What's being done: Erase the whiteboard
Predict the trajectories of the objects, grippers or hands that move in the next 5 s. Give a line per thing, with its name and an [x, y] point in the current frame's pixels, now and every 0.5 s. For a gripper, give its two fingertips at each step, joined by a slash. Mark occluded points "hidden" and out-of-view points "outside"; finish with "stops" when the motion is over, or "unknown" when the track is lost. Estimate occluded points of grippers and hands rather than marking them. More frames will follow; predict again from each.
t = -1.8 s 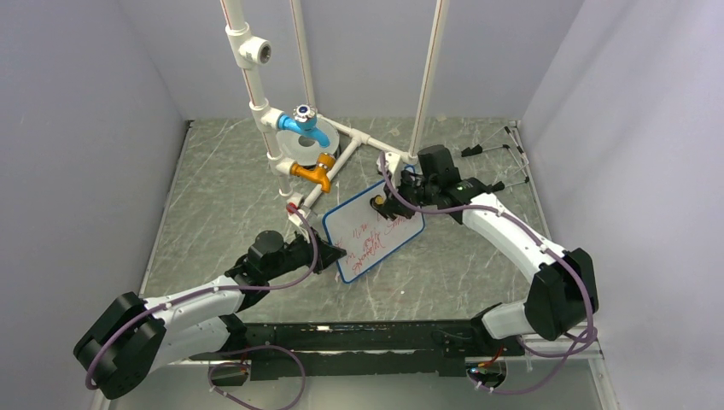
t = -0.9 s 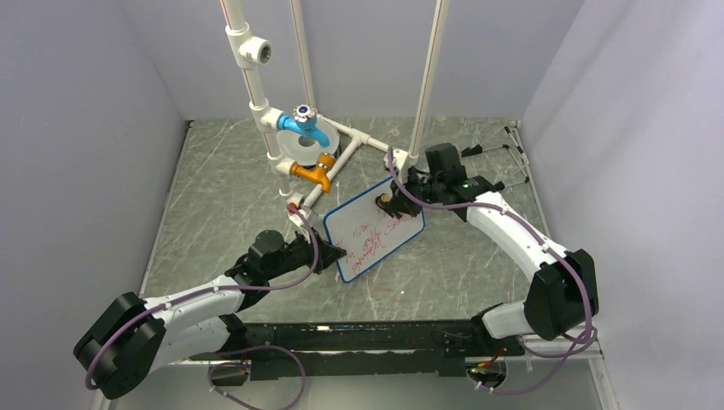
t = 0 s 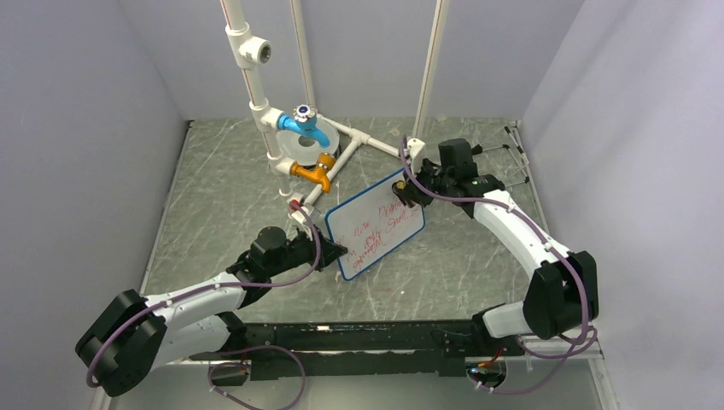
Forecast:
black and yellow eraser: [403, 193] [396, 197] [383, 208] [399, 196] [398, 200] [402, 199] [417, 191] [408, 195] [407, 194] [401, 198] [396, 202]
robot's right gripper: [401, 194]/[401, 193] [395, 197]/[396, 197] [383, 209]/[383, 209] [397, 196]/[398, 195] [409, 190]/[409, 189] [395, 204]/[395, 203] [409, 199]/[409, 199] [413, 191]/[413, 191] [393, 206]/[393, 205] [394, 203]/[394, 203] [407, 192]/[407, 192]

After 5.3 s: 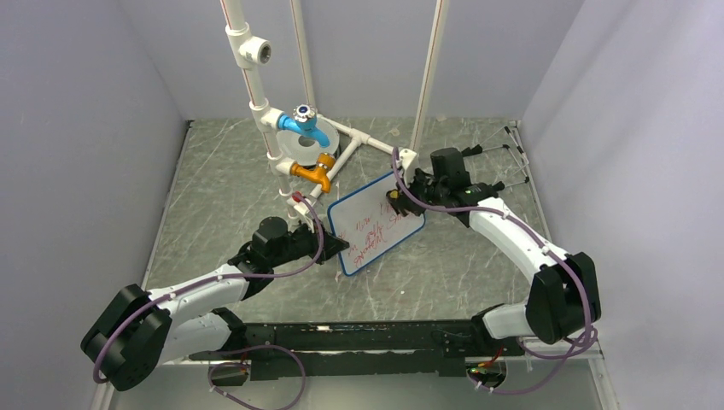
black and yellow eraser: [397, 202] [402, 199] [410, 193] [410, 190] [408, 192] [400, 199] [405, 196] [418, 186] [415, 187] [408, 193] [415, 190]
robot's right gripper: [395, 203]/[395, 202] [413, 189]/[414, 188] [403, 196]/[403, 196] [399, 197]/[399, 196] [408, 190]/[408, 190] [414, 187]/[415, 187] [409, 192]/[410, 191] [406, 193]/[406, 192] [415, 185]/[416, 185] [424, 181]/[424, 181] [406, 194]/[406, 193]

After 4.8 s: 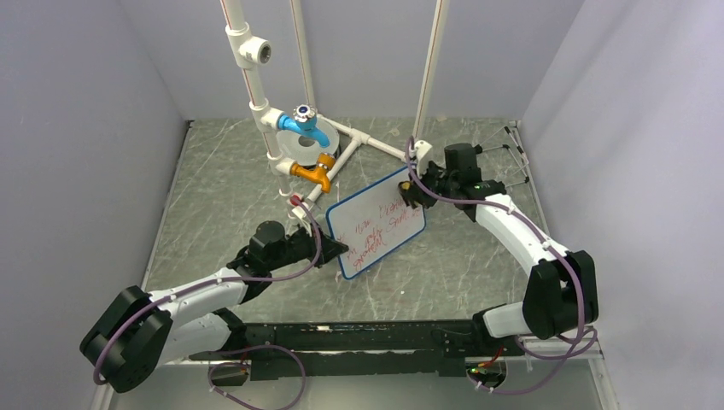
black and yellow eraser: [408, 194] [426, 184] [421, 186] [407, 196] [417, 192] [418, 189] [419, 187] [426, 185] [424, 187] [411, 193] [420, 190]
robot's right gripper: [406, 194]/[406, 194] [422, 184]/[422, 183] [417, 187]/[417, 186] [404, 197]/[404, 196] [416, 191]/[417, 190] [423, 186]/[423, 186] [406, 194]/[406, 194] [410, 189]/[411, 189] [399, 198]/[400, 198] [409, 192]/[409, 192] [417, 189]/[417, 188]

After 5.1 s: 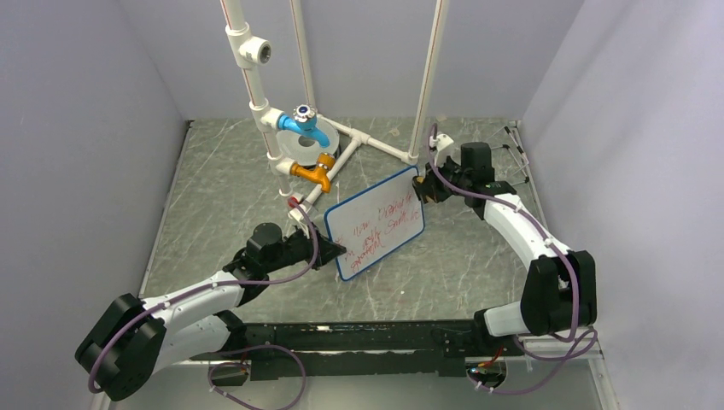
black and yellow eraser: [422, 189] [398, 203] [407, 199] [426, 186] [415, 192] [393, 205] [387, 204] [365, 211] [372, 203] [372, 203] [362, 214]
robot's left gripper: [344, 248]/[345, 248] [344, 247]/[345, 248] [345, 248]/[345, 248] [345, 248]/[345, 249] [345, 248]/[345, 248] [345, 248]/[346, 249] [347, 247]/[348, 248] [354, 245]/[355, 245] stops
robot's right gripper: [418, 188]/[418, 188] [398, 202]/[398, 202] [401, 201]/[401, 200] [422, 185]/[423, 184] [408, 194]/[409, 193] [392, 204]/[393, 203] [399, 196]/[399, 196] [363, 212]/[364, 212] [365, 210]/[365, 209] [374, 200]/[374, 200] [361, 217]/[361, 216]

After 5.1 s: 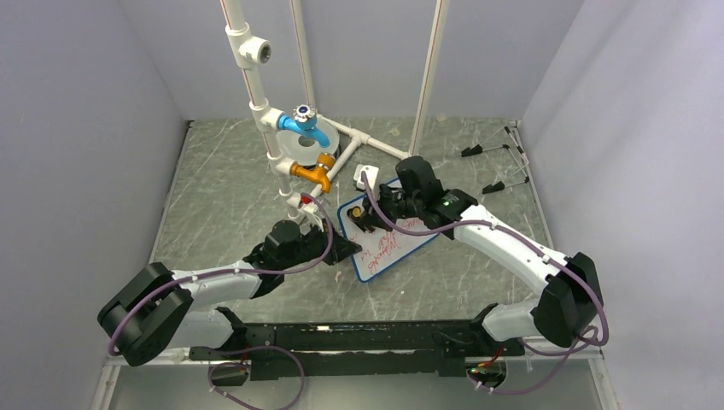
black and yellow eraser: [360, 217] [365, 211] [371, 205] [364, 211] [381, 198] [367, 218] [369, 220] [382, 212] [398, 224] [412, 237] [422, 246]
robot's left gripper: [360, 246]/[361, 247] [360, 246]/[361, 246] [360, 246]/[360, 246] [359, 245]/[359, 246] [358, 244]/[359, 245] [356, 245]/[357, 246] [355, 245]/[356, 245] [351, 249]/[352, 250] [343, 252]/[344, 253] [344, 246]/[345, 247] [346, 244]/[348, 247]
robot's right gripper: [360, 219]/[360, 219] [379, 199]/[379, 198] [363, 215]/[363, 215] [370, 205]/[370, 205] [372, 204]/[372, 204] [364, 219]/[365, 218] [390, 196]/[391, 195] [382, 214]/[382, 213] [408, 219]/[408, 218] [419, 243]/[419, 243] [421, 247]/[421, 247]

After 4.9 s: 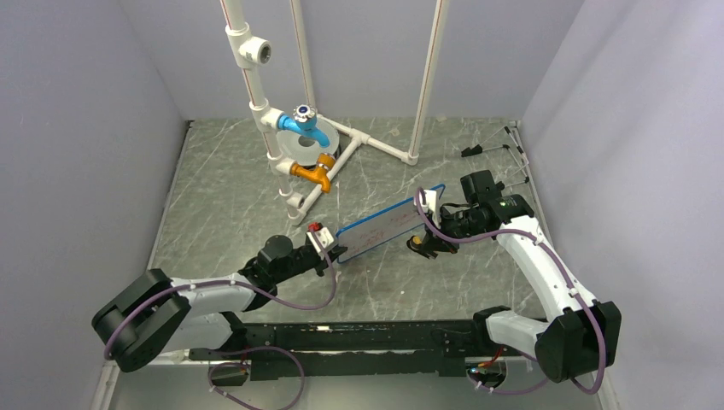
blue-framed whiteboard: [389, 224] [393, 225] [395, 224] [393, 224] [392, 223] [392, 223] [396, 222] [405, 225] [418, 221] [427, 218] [427, 221]
black and yellow eraser: [422, 246] [422, 246] [422, 246] [422, 247] [422, 249] [422, 251] [422, 252] [424, 244] [413, 240] [403, 237] [403, 240]
robot's left gripper: [345, 246]/[346, 247] [347, 241]/[351, 248] [355, 234]/[358, 240] [359, 229]/[362, 235] [359, 228]/[362, 233] [364, 227]/[367, 232] [374, 224]/[377, 228] [386, 224]/[386, 224] [405, 205]/[405, 205] [410, 210]/[410, 210] [406, 211]/[406, 211]
robot's right gripper: [421, 247]/[421, 247] [421, 248]/[421, 247] [421, 248]/[421, 247] [422, 249]/[422, 249] [422, 250]/[422, 250] [422, 252]/[422, 252] [422, 254]/[422, 253] [422, 251]/[422, 250] [418, 234]/[418, 234] [403, 230]/[403, 230] [396, 247]/[396, 246]

